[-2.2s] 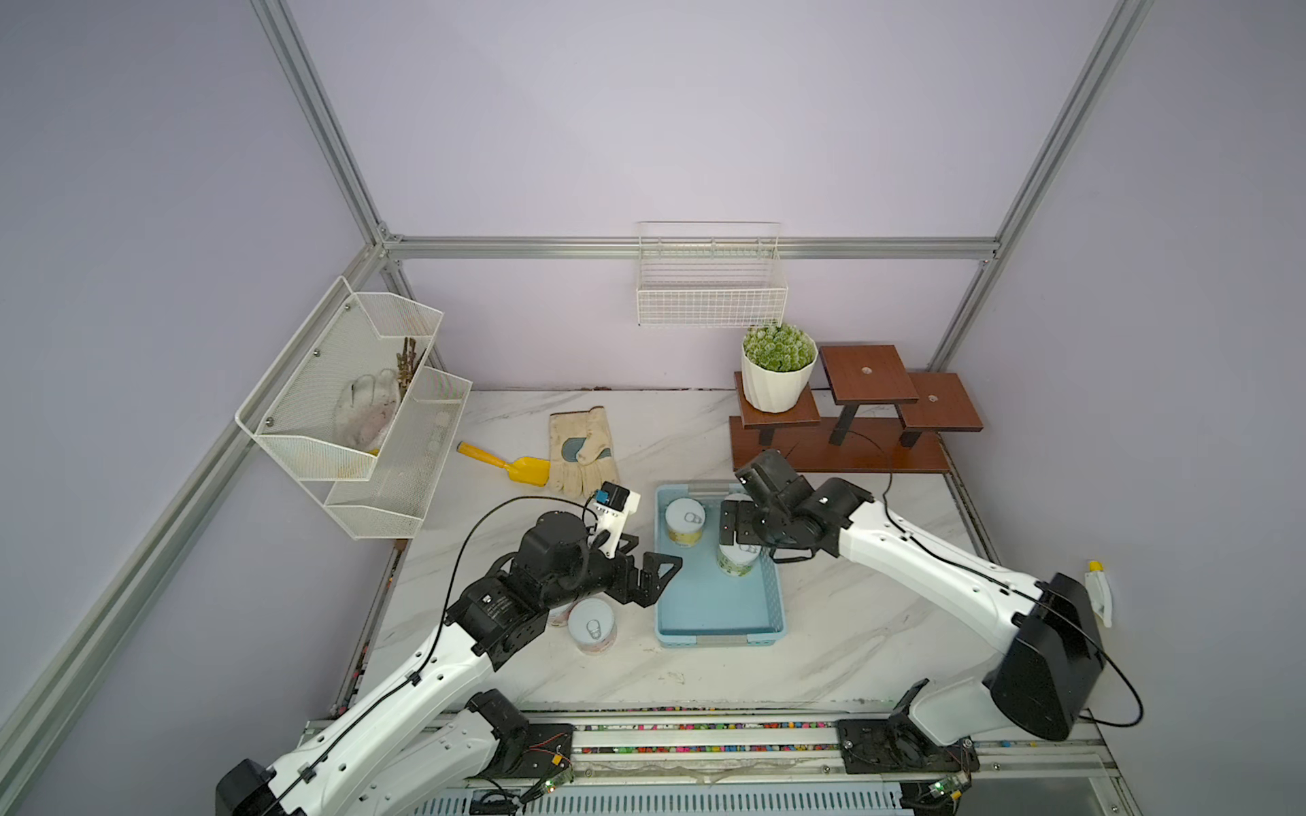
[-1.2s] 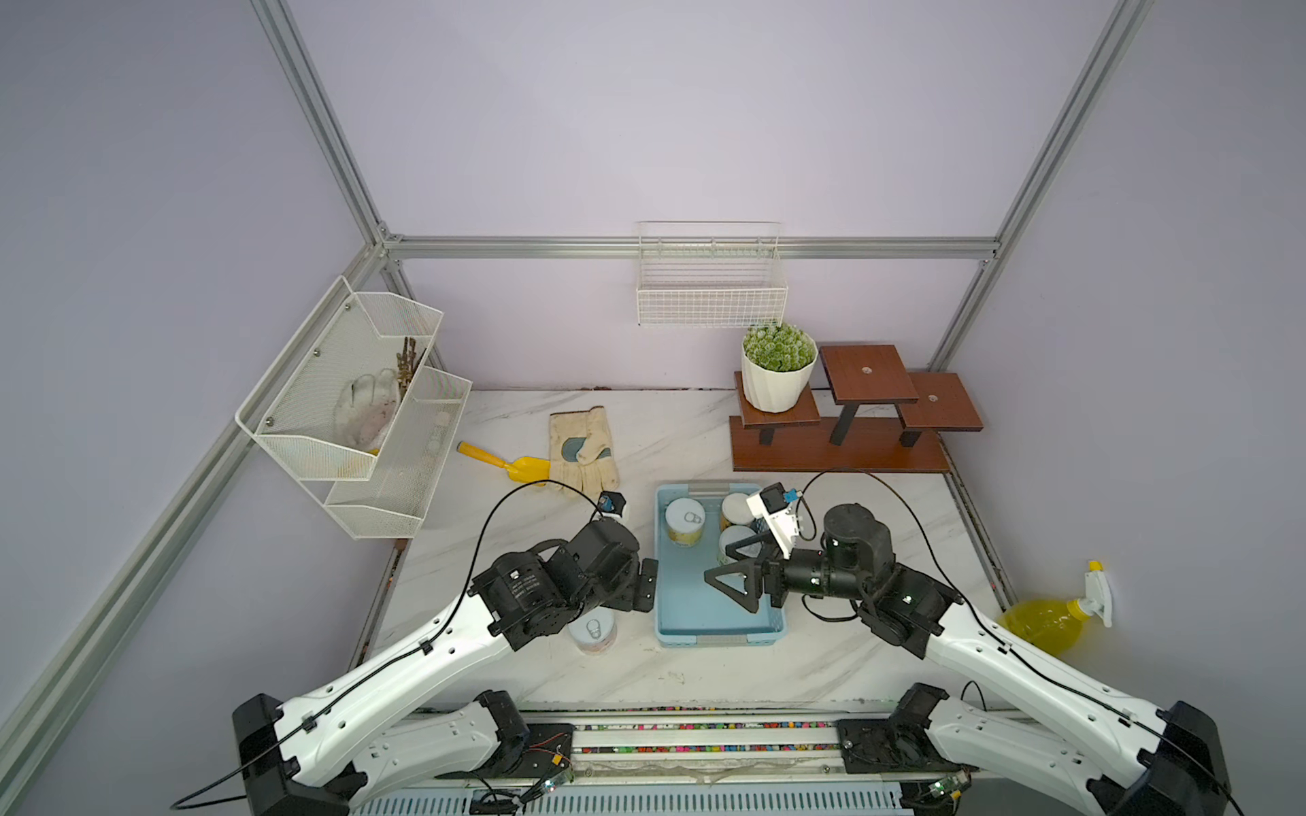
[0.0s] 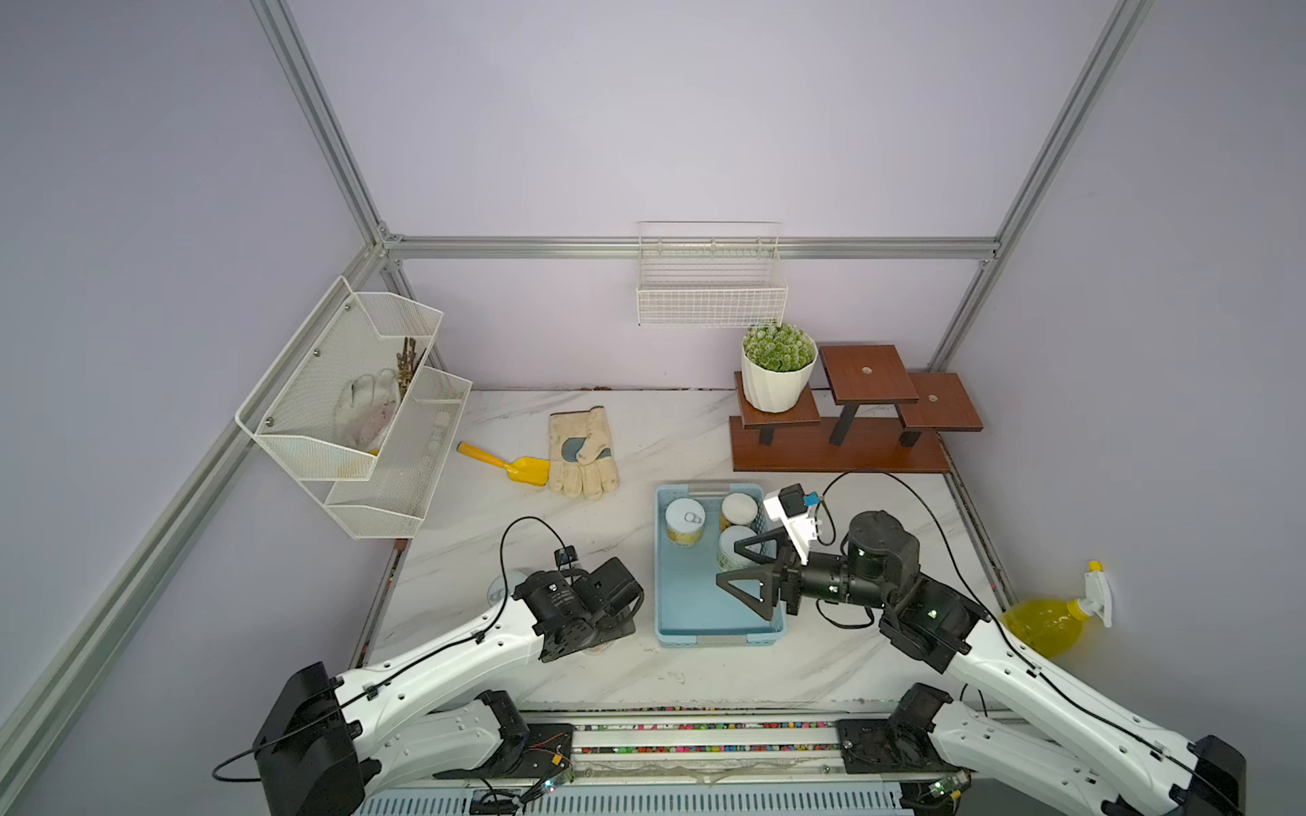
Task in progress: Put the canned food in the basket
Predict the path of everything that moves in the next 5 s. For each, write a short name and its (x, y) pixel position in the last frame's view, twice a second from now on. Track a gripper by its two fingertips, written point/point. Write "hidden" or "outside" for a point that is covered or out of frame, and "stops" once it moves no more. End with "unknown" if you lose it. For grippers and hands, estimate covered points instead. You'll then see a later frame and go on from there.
pink can with pull-tab lid: hidden (592, 624) (592, 624) (594, 624) hidden hidden hidden (672, 540) (681, 547) (690, 553) (687, 556)
robot's left gripper: (562, 636)/(618, 617) (566, 633)/(618, 616) (570, 634)/(619, 622) (571, 632)/(618, 620) (573, 631)/(615, 620) (582, 587)/(626, 580) (619, 546)/(662, 548) (657, 527)/(698, 534) (675, 545)/(715, 556) stops
robot's right gripper: (719, 580)/(735, 549) (719, 584)/(737, 553) (720, 583)/(738, 553) (720, 583)/(739, 554) (720, 582)/(739, 554) (724, 576)/(748, 548) (739, 569)/(764, 537) (756, 559)/(788, 534) (770, 560)/(806, 539) (769, 574)/(804, 552) (769, 572)/(803, 551)

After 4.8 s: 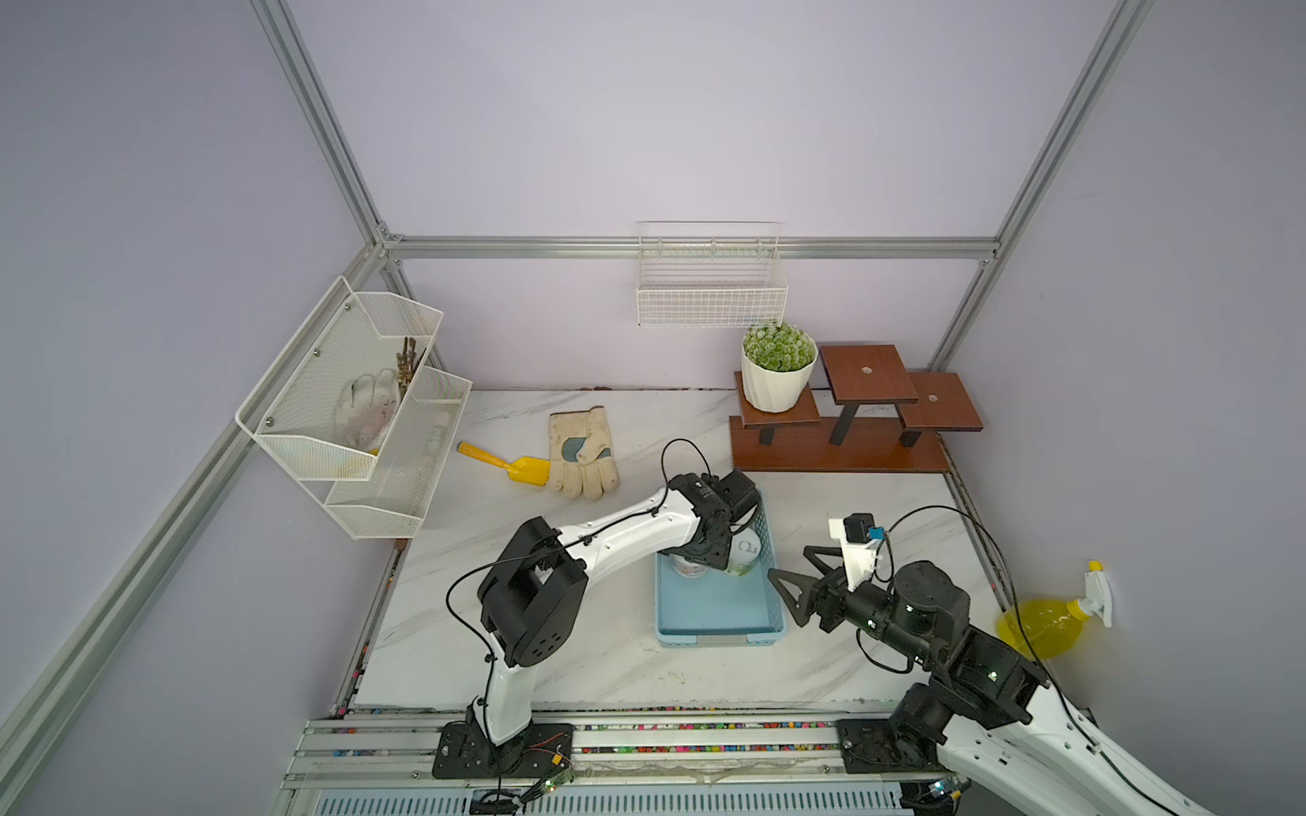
robot's left gripper: (674, 545)/(712, 555) (668, 549)/(705, 558) (669, 550)/(707, 558) (669, 547)/(714, 555) (670, 541)/(714, 549) (641, 517)/(686, 519) (578, 566)/(627, 560) (541, 600)/(596, 583) (539, 610)/(591, 589) stops
robot's right gripper: (769, 573)/(804, 551) (769, 572)/(803, 551) (768, 572)/(803, 552) (769, 571)/(804, 551) (771, 571)/(805, 552) (753, 577)/(787, 558) (705, 597)/(736, 566) (679, 599)/(708, 563) (690, 589)/(720, 554) stops

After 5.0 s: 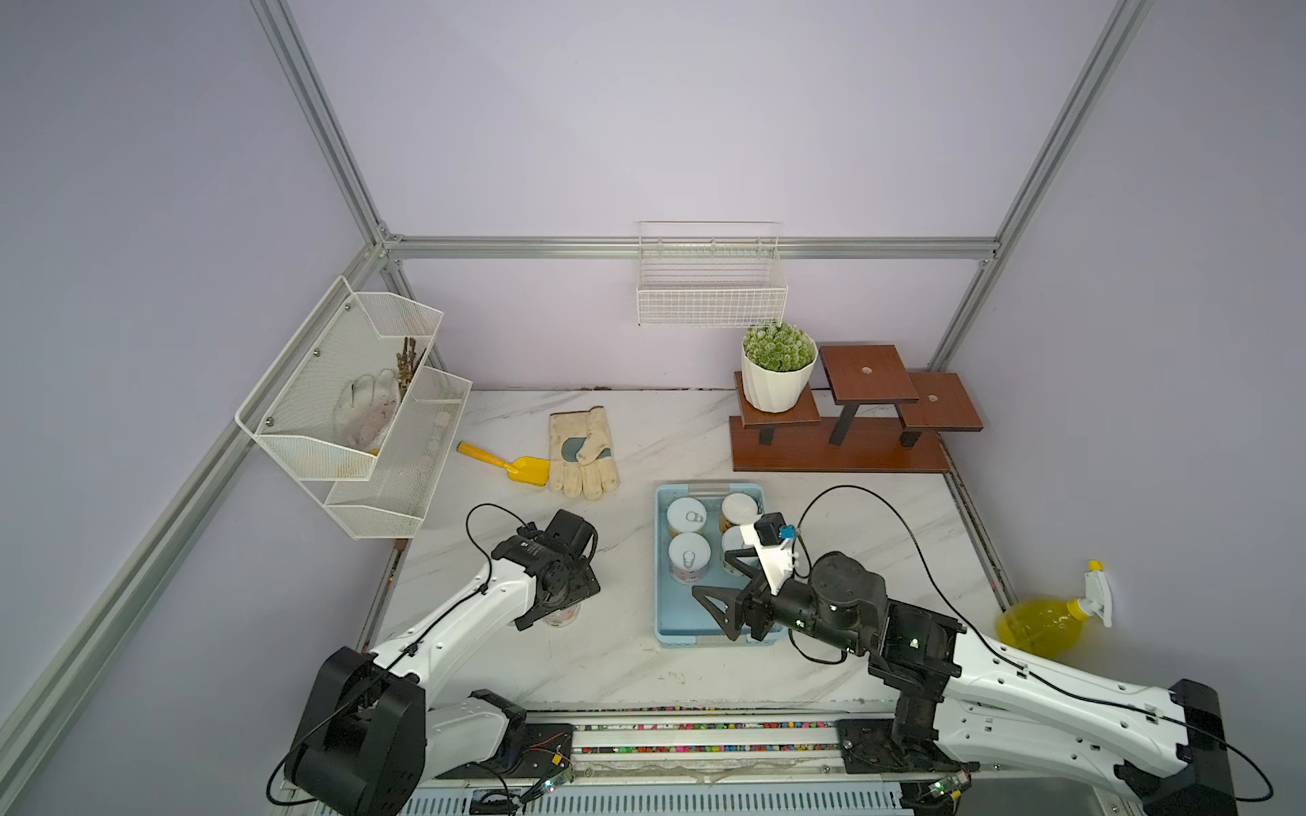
pink can with pull-tab lid: (555, 600) (555, 600) (555, 600) (558, 605) (569, 581) (609, 565) (659, 563) (684, 581) (690, 588) stops
robot's left gripper: (532, 611)/(582, 587) (535, 609)/(579, 588) (536, 607)/(574, 588) (536, 612)/(575, 593) (545, 582)/(585, 565) (588, 562)/(630, 553) (638, 558)/(682, 557) (665, 576)/(709, 580) (671, 582)/(713, 587) stops
robot's right gripper: (693, 591)/(725, 557) (695, 591)/(727, 558) (693, 593)/(725, 560) (696, 594)/(729, 561) (718, 591)/(753, 558) (735, 592)/(770, 561) (749, 596)/(786, 571) (763, 592)/(802, 571) (769, 605)/(804, 582) stops

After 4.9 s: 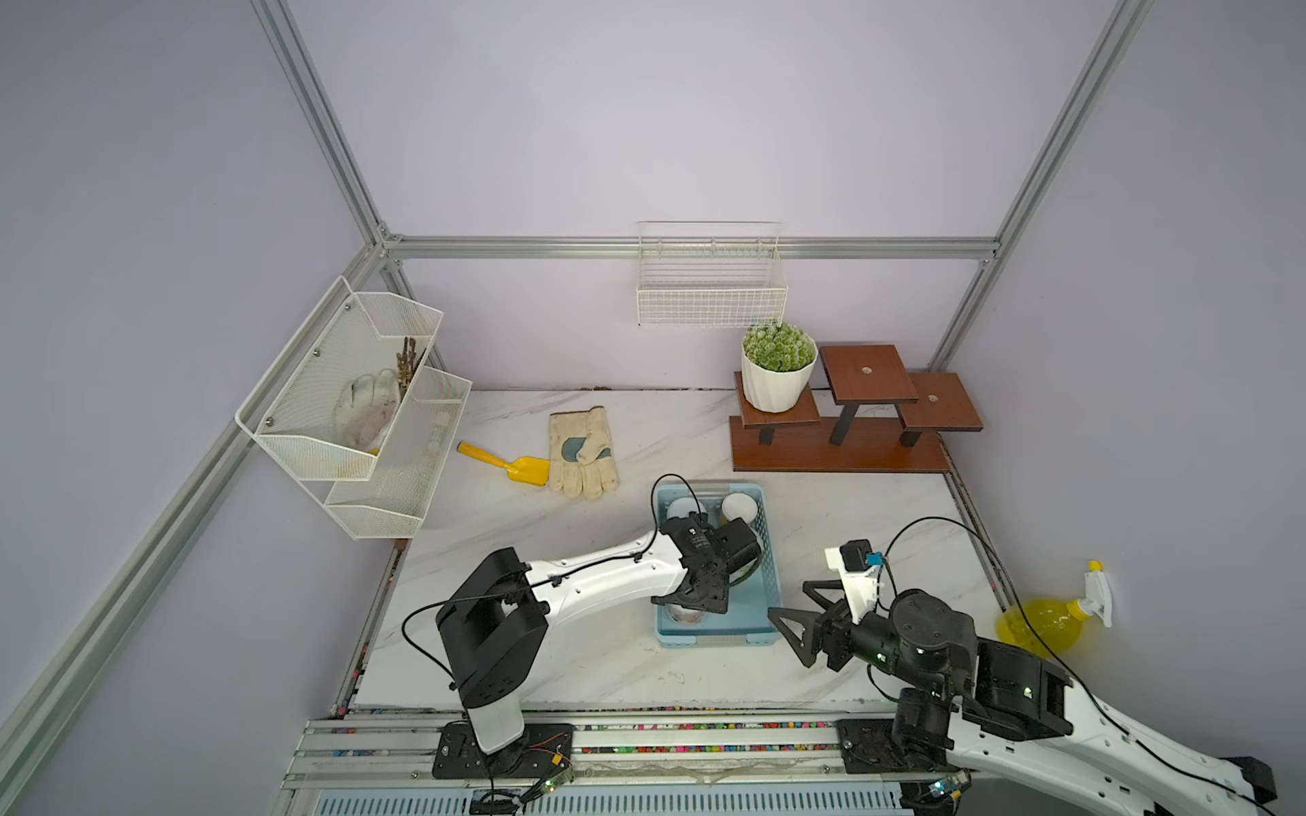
pink can with pull-tab lid: (688, 598) (697, 596) (717, 590) (733, 596) stops
robot's left gripper: (670, 592)/(711, 597) (681, 592)/(722, 597) (703, 584)/(744, 589) (717, 590)/(758, 596) (722, 594)/(763, 600) (723, 592)/(766, 600) (723, 591)/(770, 599) (701, 550)/(754, 555) (610, 557)/(662, 551) (534, 583)/(590, 561) (497, 602)/(548, 568)
robot's right gripper: (768, 612)/(802, 587) (776, 612)/(808, 591) (797, 601)/(832, 593) (807, 598)/(843, 593) (808, 598)/(843, 594) (805, 601)/(840, 596) (804, 601)/(840, 596) (767, 608)/(800, 593) (709, 612)/(739, 588) (697, 613)/(722, 582) (704, 617)/(736, 578)

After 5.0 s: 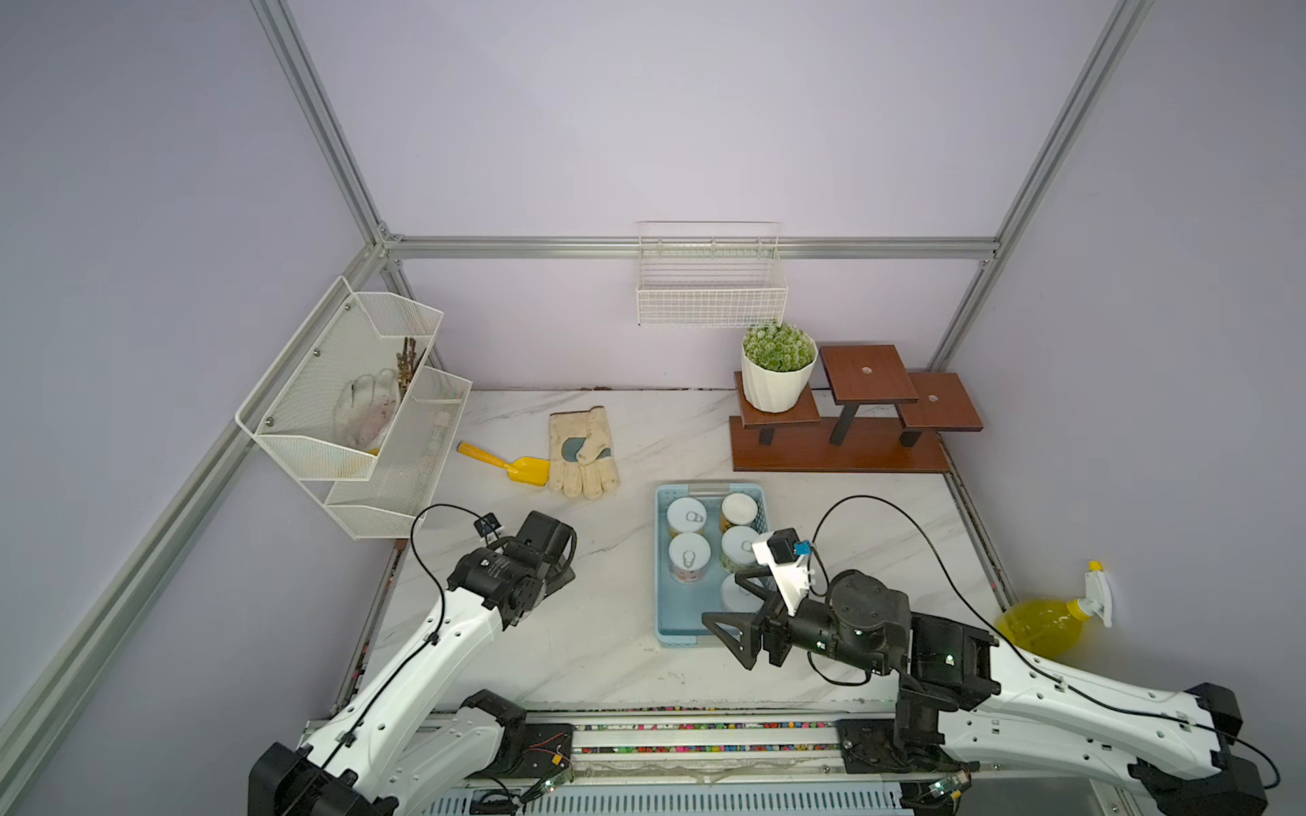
yellow can with pull-tab lid: hidden (512, 598) (512, 598) (514, 597) (516, 596) (518, 594) (518, 593) (535, 573) (616, 549) (680, 569) (694, 581)
robot's left gripper: (498, 601)/(550, 567) (489, 608)/(538, 572) (492, 614)/(538, 578) (497, 609)/(537, 577) (498, 609)/(538, 579) (500, 607)/(535, 581) (496, 603)/(533, 578) (515, 582)/(555, 562) (599, 550)/(642, 546) (664, 563)/(707, 570) (676, 576)/(719, 583)
robot's right gripper: (703, 617)/(735, 578) (705, 611)/(736, 570) (692, 613)/(724, 572) (680, 599)/(713, 564) (688, 582)/(715, 553) (694, 586)/(717, 555) (697, 589)/(719, 556) (708, 590)/(733, 551) (744, 584)/(774, 546) (751, 574)/(786, 553) (764, 577)/(800, 573)

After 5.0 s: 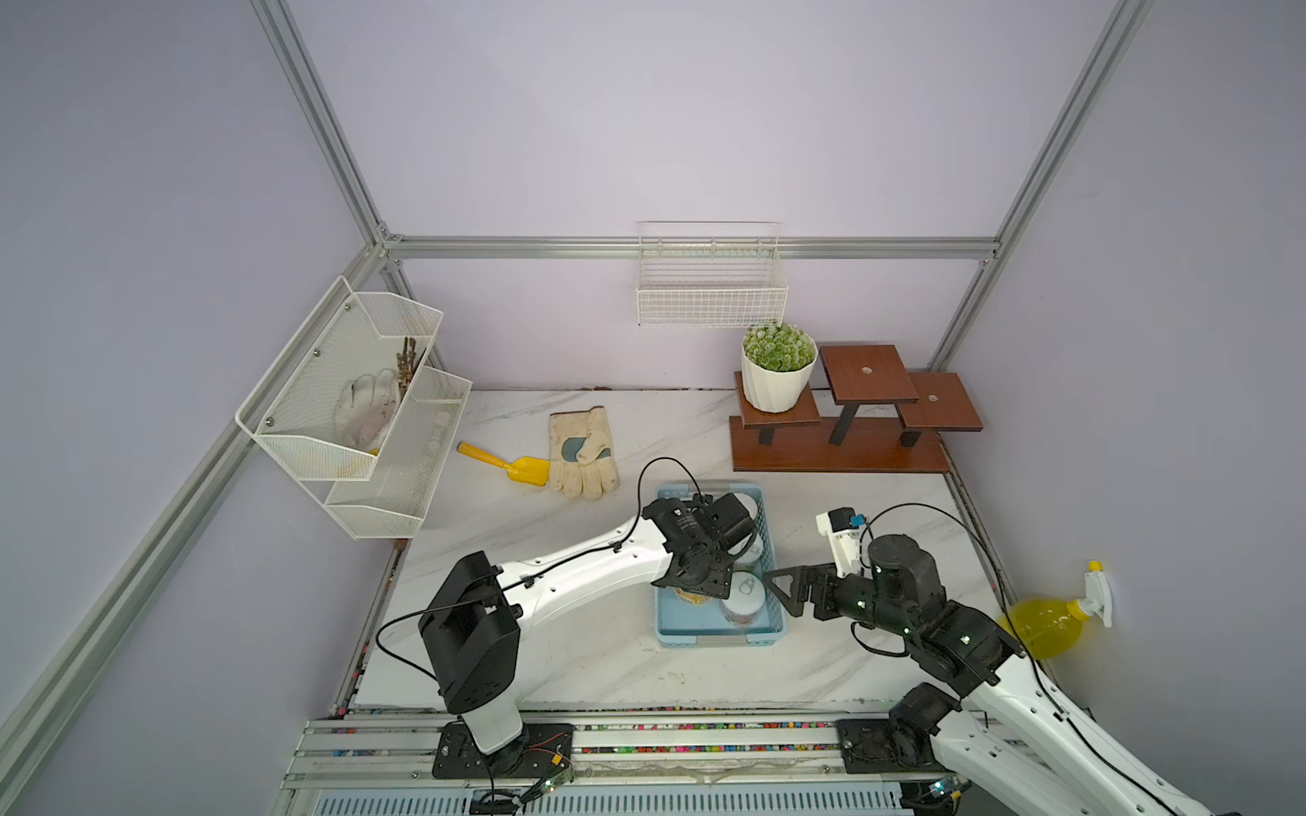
robot's left gripper: (676, 576)/(719, 583) (671, 593)/(714, 601) (669, 596)/(712, 602) (671, 597)/(713, 602) (670, 604)/(711, 610) (671, 605)/(711, 610) (668, 602)/(716, 609) (657, 565)/(715, 570) (639, 513)/(698, 516) (604, 496)/(658, 509) (522, 496)/(578, 497)
robot's right gripper: (764, 577)/(800, 573) (764, 597)/(801, 588) (747, 630)/(780, 605) (744, 624)/(777, 595) (748, 621)/(780, 592) (750, 619)/(784, 591) (751, 616)/(785, 589) (753, 600)/(793, 580) (743, 570)/(790, 552) (764, 528)/(815, 516) (810, 487)/(863, 485)

